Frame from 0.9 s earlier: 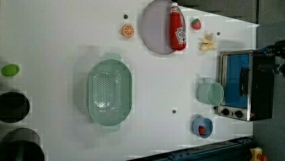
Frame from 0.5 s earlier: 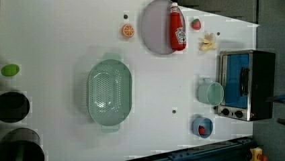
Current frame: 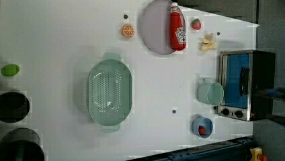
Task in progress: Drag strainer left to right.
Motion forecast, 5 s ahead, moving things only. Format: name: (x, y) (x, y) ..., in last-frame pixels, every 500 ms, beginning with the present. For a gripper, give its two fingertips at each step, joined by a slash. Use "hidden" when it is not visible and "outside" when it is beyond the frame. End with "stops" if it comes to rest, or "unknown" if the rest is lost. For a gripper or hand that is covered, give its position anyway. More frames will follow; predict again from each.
green oval strainer: (110, 93) (110, 93) (110, 93) (110, 93) (114, 91) (119, 90) (129, 91) (141, 93) (153, 93) (165, 91) (176, 89)
robot gripper: (254, 93)/(264, 116) (208, 89)/(216, 112) (163, 85)/(169, 108) (117, 81)/(121, 104) (121, 77)/(123, 99) (125, 78)/(127, 99) (134, 79)/(136, 100) (145, 81)/(147, 101) (156, 82)/(159, 101) (168, 80)/(170, 98) (179, 78)/(181, 96)

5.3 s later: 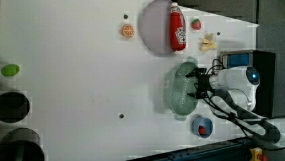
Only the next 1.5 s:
green oval strainer: (183, 89) (189, 91) stops
robot gripper: (185, 76)/(187, 94) (192, 79)/(194, 96) (200, 76)/(204, 95) (235, 70)/(240, 92)

